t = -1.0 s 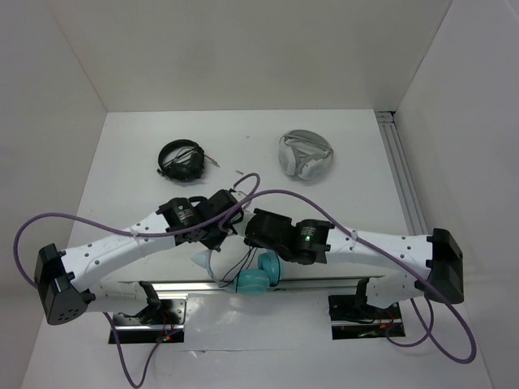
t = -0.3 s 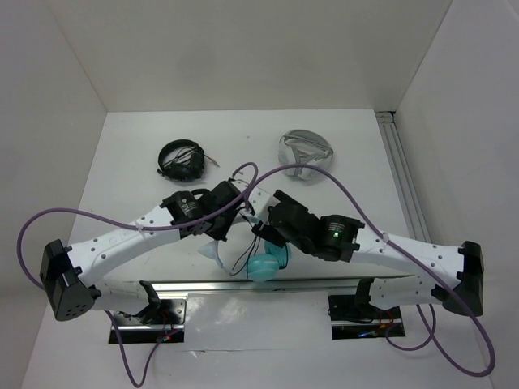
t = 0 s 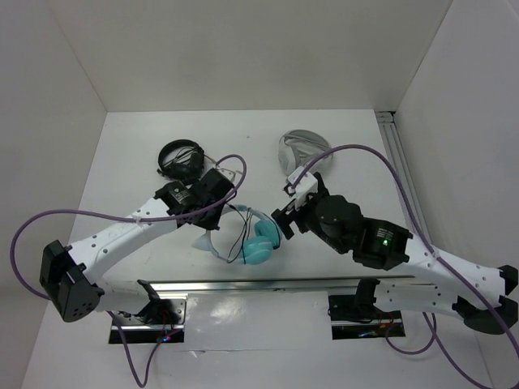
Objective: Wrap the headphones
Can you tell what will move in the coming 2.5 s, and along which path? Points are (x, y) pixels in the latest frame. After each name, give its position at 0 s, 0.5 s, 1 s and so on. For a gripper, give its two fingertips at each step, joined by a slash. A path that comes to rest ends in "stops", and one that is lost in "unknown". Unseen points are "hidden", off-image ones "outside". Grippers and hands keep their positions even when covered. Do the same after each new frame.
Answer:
teal cat-ear headphones with black cable: (242, 235) (245, 226) stops
robot's left gripper: (212, 223)/(212, 223) (214, 218)/(214, 218) (210, 219)/(210, 219) (212, 222)/(212, 222) (201, 225)/(221, 223) (178, 208)/(207, 206)
robot's right gripper: (274, 212)/(297, 190) (285, 194)/(315, 180) (308, 186)/(339, 178) (303, 198)/(333, 188) (293, 211)/(320, 198) (309, 195)/(340, 186)

